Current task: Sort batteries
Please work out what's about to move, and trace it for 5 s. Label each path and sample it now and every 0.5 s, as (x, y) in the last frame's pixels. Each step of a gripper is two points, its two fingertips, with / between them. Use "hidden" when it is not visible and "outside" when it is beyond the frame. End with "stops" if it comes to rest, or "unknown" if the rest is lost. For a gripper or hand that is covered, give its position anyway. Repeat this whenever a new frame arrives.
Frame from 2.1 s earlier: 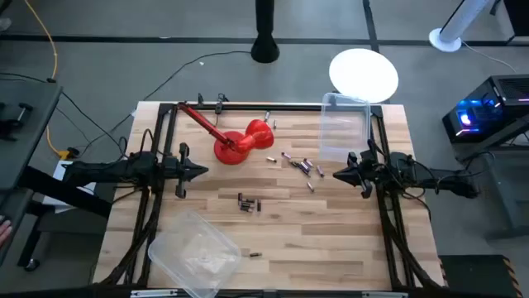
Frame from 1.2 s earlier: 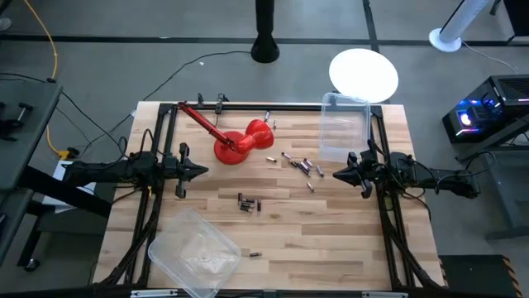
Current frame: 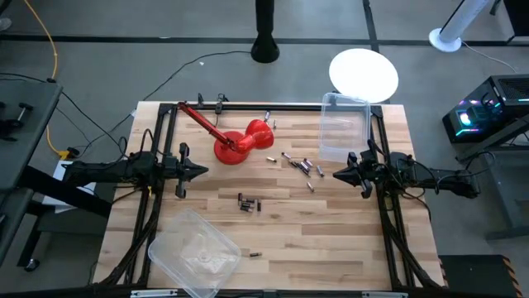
robot's right gripper: (333, 175)/(333, 175) (333, 175)/(333, 175) (333, 175)/(333, 175) (333, 175)/(333, 175) (333, 175)/(333, 175) (333, 175)/(333, 175) (341, 142)/(341, 142) (332, 152)/(332, 152) (317, 196)/(317, 196) (311, 194)/(318, 189) (308, 187)/(314, 184)

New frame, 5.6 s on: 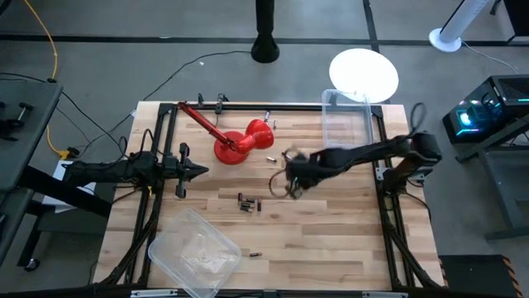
robot's left gripper: (208, 170)/(208, 170) (208, 170)/(208, 170) (208, 170)/(208, 170) (208, 170)/(208, 170) (208, 170)/(208, 170) (208, 170)/(208, 170) (208, 170)/(208, 170) (208, 170)/(208, 170) (208, 170)/(208, 170) (208, 170)/(208, 170) (199, 155)/(199, 155)
robot's right gripper: (301, 181)/(302, 180) (345, 124)/(346, 124) (340, 128)/(348, 124) (326, 168)/(334, 164) (323, 173)/(331, 171) (319, 171)/(326, 169) (320, 176)/(322, 175) (325, 145)/(326, 144) (334, 133)/(340, 130) (312, 150)/(319, 143) (295, 148)/(298, 139)

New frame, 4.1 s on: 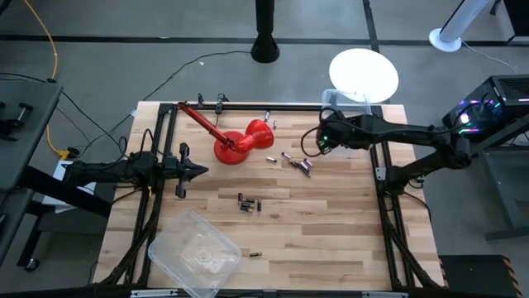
black battery: (259, 205) (259, 205) (259, 205) (259, 205) (259, 205) (259, 205) (259, 205) (274, 205) (288, 204) (303, 203) (314, 202)
black battery: (247, 205) (247, 205) (247, 205) (247, 205) (247, 205) hidden hidden (255, 202) (258, 198) (261, 194) (263, 190)
black battery: (249, 201) (249, 201) (249, 201) (249, 201) (249, 201) (249, 201) hidden (260, 193) (267, 182) (275, 171) (280, 165)
robot's left gripper: (208, 171)/(208, 171) (208, 168)/(208, 168) (196, 147)/(196, 147) (234, 182)/(234, 182) (237, 208)/(236, 210) (241, 192)/(232, 200) (243, 197)/(235, 202) (240, 183)/(239, 184) (202, 215)/(201, 216) (199, 234)/(194, 241) (215, 225)/(209, 232)
robot's right gripper: (331, 136)/(339, 131) (306, 152)/(311, 145) (295, 148)/(298, 139) (295, 141)/(299, 131) (298, 148)/(301, 138) stops

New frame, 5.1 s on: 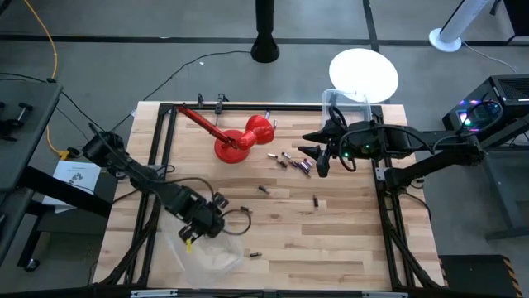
large clear plastic bin: (202, 245) (206, 223) (206, 210) stops
black battery: (316, 202) (323, 201) (328, 200) (332, 200) stops
black battery: (264, 190) (265, 186) (268, 182) hidden hidden (241, 172) (227, 193) (220, 211) stops
black battery: (246, 209) (246, 209) (249, 205) (252, 198) (255, 192) hidden hidden hidden hidden hidden hidden
robot's left gripper: (217, 218)/(211, 225) (206, 186)/(205, 193) (188, 179)/(189, 186) (204, 154)/(205, 161) (198, 142)/(199, 149) (200, 126)/(200, 134) (200, 118)/(202, 126) (206, 128)/(208, 136) (224, 150)/(225, 157) (223, 143)/(225, 150) (223, 143)/(225, 150)
robot's right gripper: (299, 148)/(303, 138) (299, 148)/(303, 139) (299, 149)/(303, 140) (272, 176)/(276, 167) (272, 174)/(276, 166) (262, 172)/(263, 170) (223, 192)/(222, 187) (246, 176)/(246, 166) (271, 174)/(275, 167) (272, 158)/(275, 151) (273, 164)/(275, 157)

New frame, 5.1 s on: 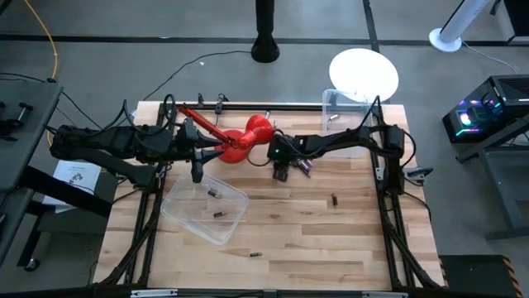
black battery: hidden hidden (240, 189) (231, 203) (220, 220) stops
robot's left gripper: (223, 143)/(225, 150) (222, 142)/(223, 149) (213, 133)/(216, 140) (208, 135)/(210, 143) (223, 147)/(224, 153) (247, 160)/(248, 166) (245, 153)/(246, 159) stops
robot's right gripper: (274, 165)/(276, 158) (276, 170)/(277, 169) (248, 184)/(249, 183) (223, 198)/(224, 192) (266, 181)/(268, 171) (288, 166)/(293, 162) (282, 161)/(288, 156) (286, 164)/(291, 160) (288, 164)/(288, 164) (288, 162)/(288, 161) (285, 164)/(289, 158)

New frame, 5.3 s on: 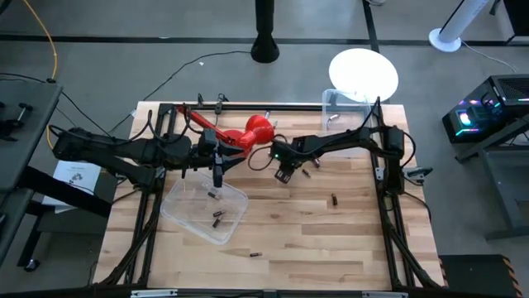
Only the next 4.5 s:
black battery: (218, 214) (218, 214) (218, 214) (216, 205) stops
black battery: (217, 223) (217, 223) (217, 223) (208, 224) stops
black battery: hidden hidden (226, 209) (218, 223) (213, 231) stops
robot's left gripper: (244, 151)/(246, 157) (227, 130)/(230, 136) (225, 125)/(229, 131) (229, 131)/(232, 137) (247, 139)/(249, 146) (250, 160)/(251, 163) (235, 155)/(236, 156) (238, 153)/(241, 163) stops
robot's right gripper: (288, 171)/(291, 166) (272, 178)/(272, 177) (230, 206)/(230, 202) (244, 184)/(244, 174) (294, 153)/(299, 147) (281, 164)/(285, 160) (289, 183)/(292, 179) (332, 200)/(336, 197) (333, 195)/(338, 193) (331, 195)/(335, 194)

